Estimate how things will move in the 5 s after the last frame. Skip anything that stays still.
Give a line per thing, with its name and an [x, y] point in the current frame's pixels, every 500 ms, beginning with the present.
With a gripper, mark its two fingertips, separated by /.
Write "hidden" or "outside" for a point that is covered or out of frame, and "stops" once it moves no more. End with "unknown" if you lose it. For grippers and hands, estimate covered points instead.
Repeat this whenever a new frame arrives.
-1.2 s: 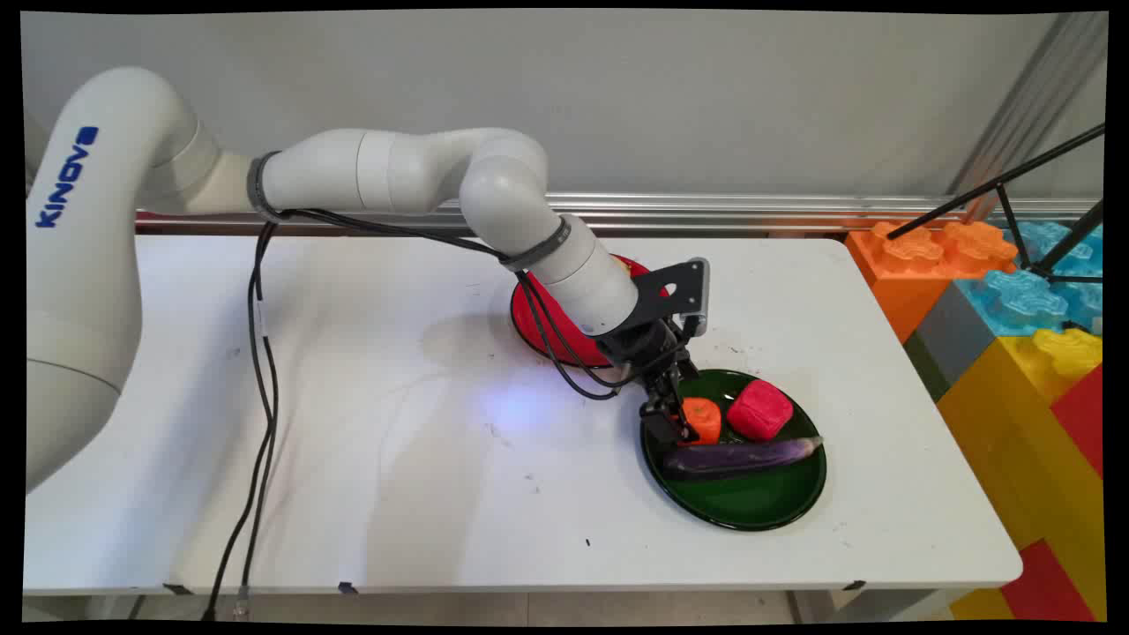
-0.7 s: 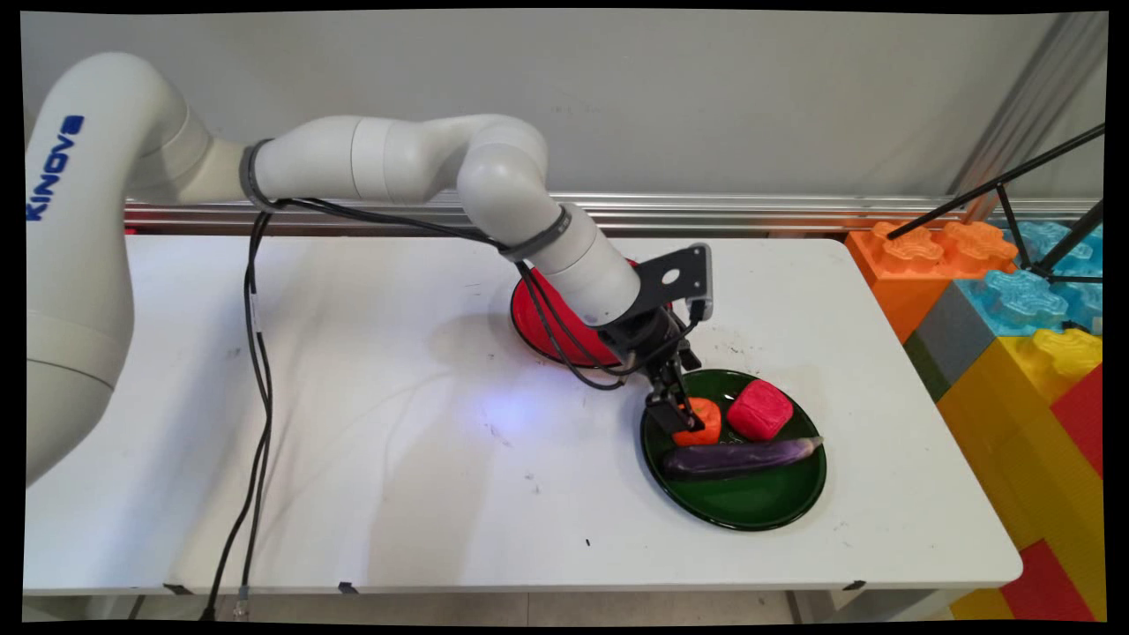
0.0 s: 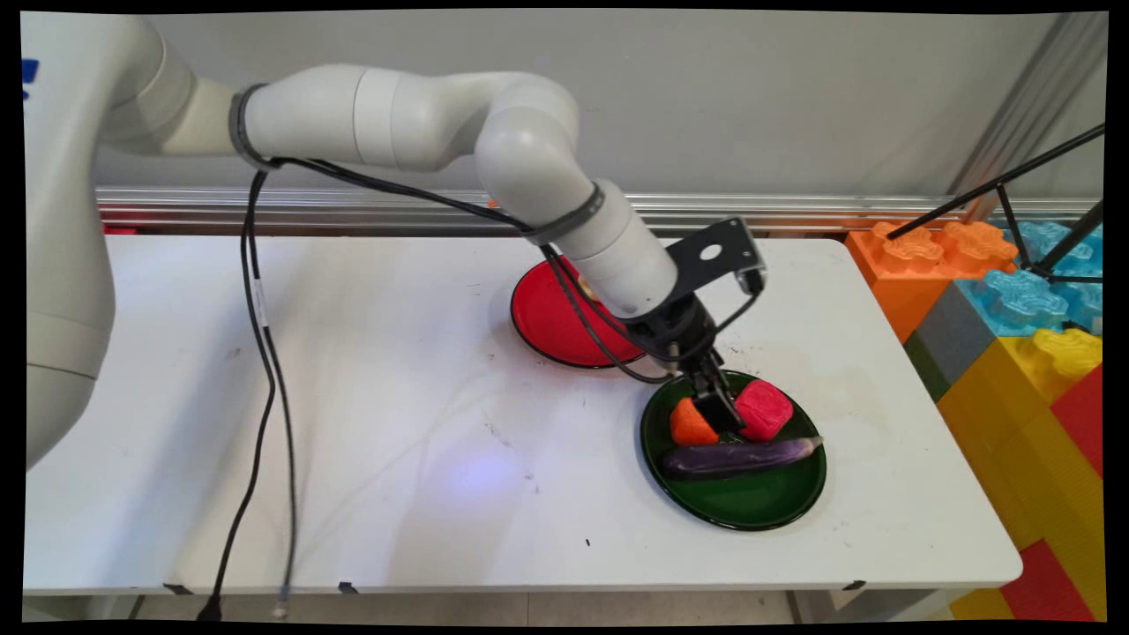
black two-finger gripper: [737, 430]/[714, 425] [759, 454]/[734, 414] [762, 478]/[737, 421] [763, 501]/[737, 429] [751, 506]/[727, 436] [747, 506]/[724, 438] [749, 505]/[728, 440] [747, 493]/[733, 445] [736, 489]/[727, 453] [732, 489]/[725, 455] [746, 466]/[738, 433]

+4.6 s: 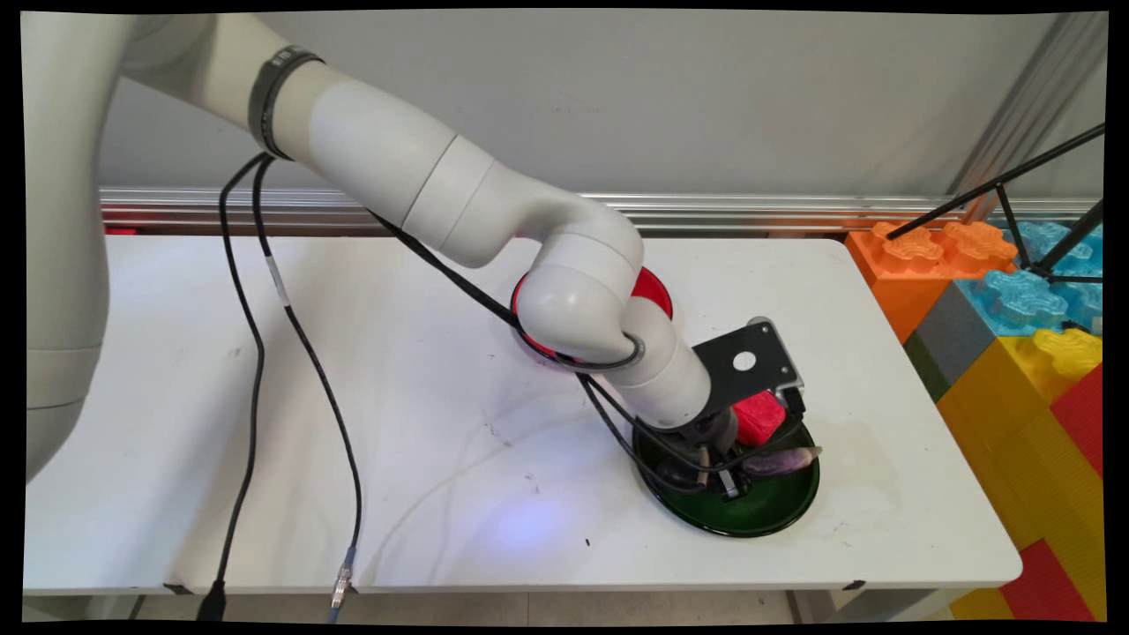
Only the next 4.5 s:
purple eggplant: [736, 466] [752, 438] [758, 411] [726, 389] [674, 382] [612, 394] [566, 402] [548, 404] [542, 403] [536, 402]
black two-finger gripper: [732, 489]/[725, 455] [750, 460]/[742, 428] [759, 431]/[749, 400] [726, 406]/[718, 377] [669, 395]/[665, 369] [602, 405]/[603, 380] [552, 413]/[556, 388] [532, 416]/[538, 390] [527, 415]/[532, 389] [521, 415]/[526, 388]

